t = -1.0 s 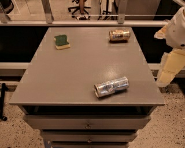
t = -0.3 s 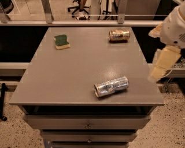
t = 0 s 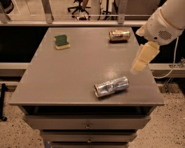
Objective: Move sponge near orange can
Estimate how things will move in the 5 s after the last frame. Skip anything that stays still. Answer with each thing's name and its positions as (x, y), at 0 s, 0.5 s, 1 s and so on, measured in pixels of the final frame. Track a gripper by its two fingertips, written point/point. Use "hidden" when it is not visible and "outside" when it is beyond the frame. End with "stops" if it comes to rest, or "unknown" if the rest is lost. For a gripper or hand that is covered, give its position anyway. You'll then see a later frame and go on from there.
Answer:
green and yellow sponge: (62, 42) (62, 42) (62, 42) (62, 42) (62, 42) (62, 42) (62, 42) (62, 42) (62, 41) (65, 38) (72, 35)
robot gripper with yellow fingers: (134, 72)/(136, 33) (106, 57)/(111, 29) (94, 51)/(101, 28) (86, 49)/(94, 28) (72, 48)/(80, 30) (61, 48)/(69, 33) (56, 49)/(64, 34) (55, 49)/(61, 36) (57, 47)/(60, 37) (61, 44)/(64, 34) (68, 42)/(70, 32)

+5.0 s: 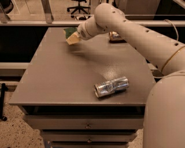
green and yellow sponge: (72, 35) (89, 37) (107, 39) (119, 42) (123, 46) (123, 48) (123, 50) (122, 52) stops
robot gripper with yellow fingers: (68, 42)/(70, 32) (85, 44)/(87, 33) (103, 46)/(106, 35) (114, 49)/(117, 38) (118, 52)/(120, 41) (118, 54)/(121, 43) (116, 56)/(121, 44) (115, 57)/(121, 44) (116, 56)/(124, 43) (122, 53)/(131, 43) (134, 54)/(142, 46)

